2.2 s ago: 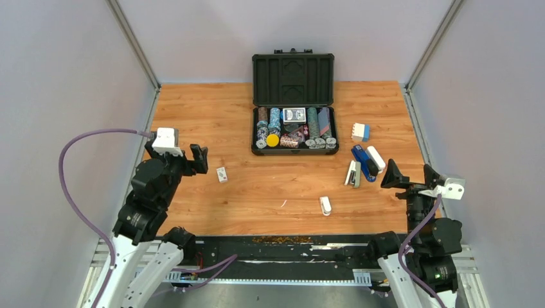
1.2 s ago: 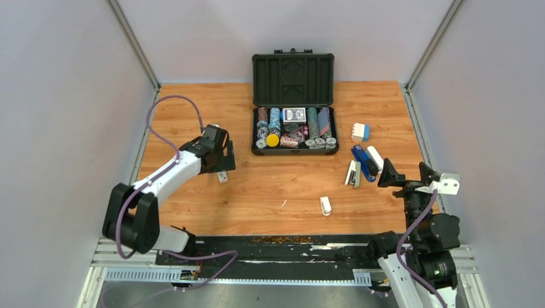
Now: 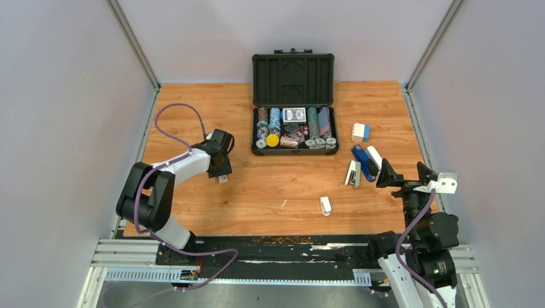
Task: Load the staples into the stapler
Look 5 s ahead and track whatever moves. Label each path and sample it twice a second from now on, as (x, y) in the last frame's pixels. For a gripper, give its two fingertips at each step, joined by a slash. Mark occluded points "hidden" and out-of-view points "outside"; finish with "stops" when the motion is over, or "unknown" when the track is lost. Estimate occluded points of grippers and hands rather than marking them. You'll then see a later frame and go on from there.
small white staple box: (222, 174) (250, 184) (270, 191) hidden hidden hidden (285, 197) (284, 198) stops
robot's left gripper: (217, 175)/(226, 173) (243, 182)/(250, 184) (277, 190)/(283, 195) (272, 190)/(282, 201) (276, 191)/(282, 199) (279, 193)/(285, 199) (280, 193)/(285, 199) (280, 195)/(285, 202) (274, 190)/(284, 203) (266, 198)/(275, 209) (268, 201)/(275, 210)
robot's right gripper: (384, 159)/(417, 161) (369, 153)/(400, 153) (335, 165)/(358, 166) (314, 174)/(329, 176) (298, 181)/(307, 183) (284, 182)/(290, 184) (281, 186)/(287, 188) (280, 189)/(285, 190) (282, 193)/(287, 194) stops

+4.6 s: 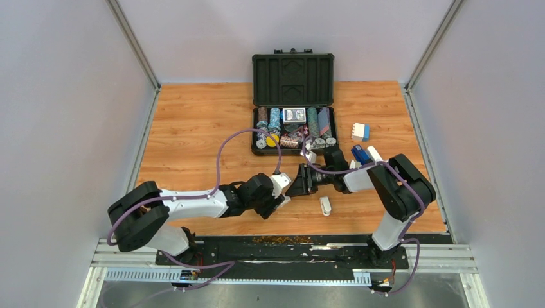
small white staple box: (283, 202) (283, 202) (284, 201) (289, 198) (293, 195) stops
small white stapler: (325, 205) (325, 205) (325, 205) (325, 205) (325, 205) (325, 205) (325, 205) (325, 205) (322, 199) (308, 183) (296, 173)
robot's left gripper: (267, 200)/(275, 210) (269, 202)/(275, 210) (272, 203)/(276, 209) (272, 204)/(276, 210) (272, 204)/(276, 210) (263, 196)/(277, 214) (257, 173)/(278, 188) (252, 173)/(273, 189) (256, 176)/(276, 191) (264, 175)/(283, 191) (277, 169)/(288, 186)
robot's right gripper: (285, 193)/(288, 193) (286, 195)/(288, 195) (287, 196)/(288, 196) (292, 194)/(292, 194) (299, 189)/(300, 189) (303, 183)/(311, 182) (315, 194)/(331, 192) (321, 205)/(333, 202) (323, 205)/(329, 204) (309, 179)/(313, 177) (293, 177)/(296, 174)

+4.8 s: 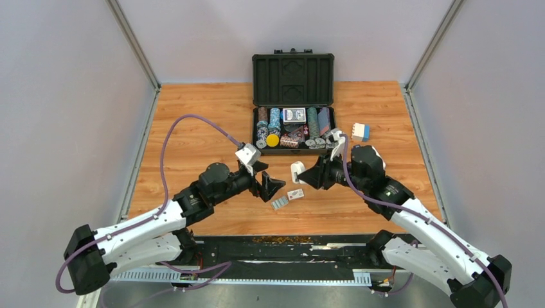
small white stapler: (298, 172) (293, 174) (288, 177) (289, 177) (292, 192) (292, 196) (289, 182) (291, 170) (292, 167) (291, 167) (282, 163)
robot's left gripper: (269, 166)/(285, 182) (286, 172)/(292, 191) (289, 180)/(291, 187) (283, 179)/(285, 186) (279, 191)/(281, 198) (281, 205)/(282, 211) (281, 188)/(285, 191) (285, 179)/(287, 180) (287, 176)/(289, 177) (286, 178)/(288, 179) (252, 164)/(270, 171)
robot's right gripper: (299, 176)/(303, 173) (290, 177)/(292, 174) (291, 182)/(292, 178) (296, 182)/(297, 178) (298, 178)/(299, 175) (293, 170)/(293, 170) (301, 172)/(310, 161) (286, 179)/(297, 171) (284, 168)/(292, 164) (284, 168)/(288, 166) (277, 161)/(283, 158)

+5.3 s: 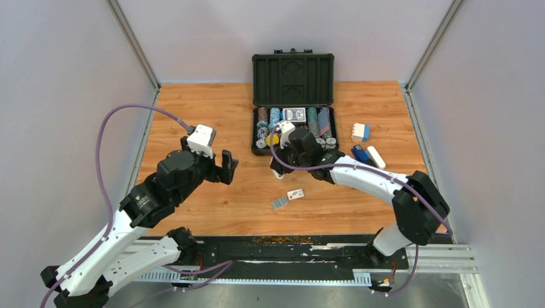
small white stapler: (277, 167) (271, 175) (268, 179) stops
grey-green and white stapler: hidden (353, 174) (353, 174) hidden (353, 174) (353, 174) (352, 173) (348, 172) (327, 168) (293, 171) (277, 169)
robot's left gripper: (211, 151)/(237, 160) (199, 159)/(225, 168) (196, 156)/(223, 165) (196, 156)/(223, 165) (197, 157)/(223, 165) (197, 157)/(224, 165) (199, 157)/(226, 166) (210, 160)/(235, 171) (240, 164)/(261, 171) (261, 166)/(277, 168) (271, 167)/(282, 168)
robot's right gripper: (272, 165)/(277, 162) (263, 178)/(268, 174) (265, 184)/(275, 176) (275, 174)/(291, 164) (332, 170)/(353, 172) (353, 176)/(364, 180) (350, 177)/(358, 179) (346, 176)/(353, 178) (328, 172)/(334, 172) (294, 177)/(300, 175) (278, 177)/(285, 175)

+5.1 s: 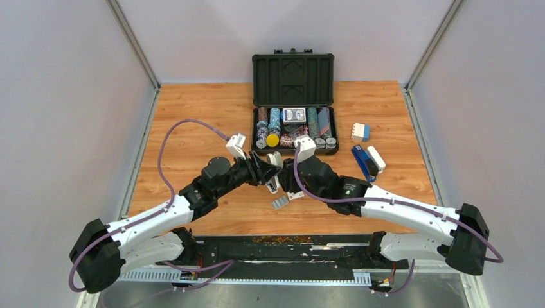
grey-green and white stapler: (275, 168) (269, 164) (278, 171) (280, 172) (281, 172) (283, 174) (284, 178) (285, 177) (285, 175) stops
robot's left gripper: (273, 167)/(281, 168) (267, 164)/(272, 165) (276, 169)/(279, 172) (279, 170)/(281, 175) (276, 173)/(278, 178) (275, 178)/(278, 183) (278, 189)/(281, 194) (276, 191)/(280, 196) (280, 188)/(284, 192) (282, 187)/(285, 190) (283, 184)/(286, 187)
robot's right gripper: (278, 176)/(284, 174) (275, 175)/(293, 166) (280, 187)/(289, 173) (281, 192)/(282, 183) (291, 187)/(292, 181) (301, 173)/(302, 168) (299, 166)/(300, 162) (294, 165)/(295, 162) (294, 160)/(296, 157) (298, 159)/(304, 152) (295, 163)/(302, 156)

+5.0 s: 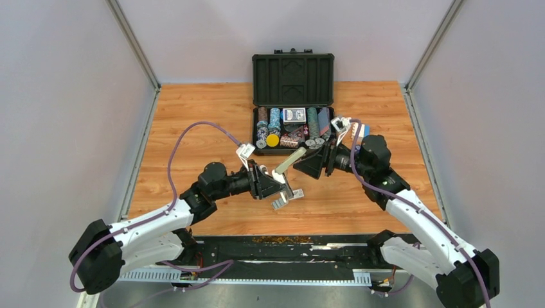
grey-green and white stapler: (287, 173) (286, 171) (291, 168) (300, 165) (306, 164) (302, 166) stops
robot's left gripper: (283, 183)/(286, 186) (284, 180)/(286, 183) (282, 180)/(285, 182) (254, 170)/(271, 178) (209, 153)/(234, 163) (206, 161)/(231, 172) (203, 159)/(229, 169) (202, 159)/(228, 169) (198, 158)/(225, 167) (193, 158)/(221, 165) (192, 157)/(219, 164)
robot's right gripper: (294, 164)/(301, 158) (277, 174)/(283, 168) (278, 172)/(280, 170) (293, 165)/(297, 163) (304, 163)/(308, 160) (298, 167)/(302, 164) (297, 169)/(302, 165) (295, 168)/(307, 160) (291, 180)/(304, 173) (277, 198)/(282, 194) (275, 204)/(280, 200)

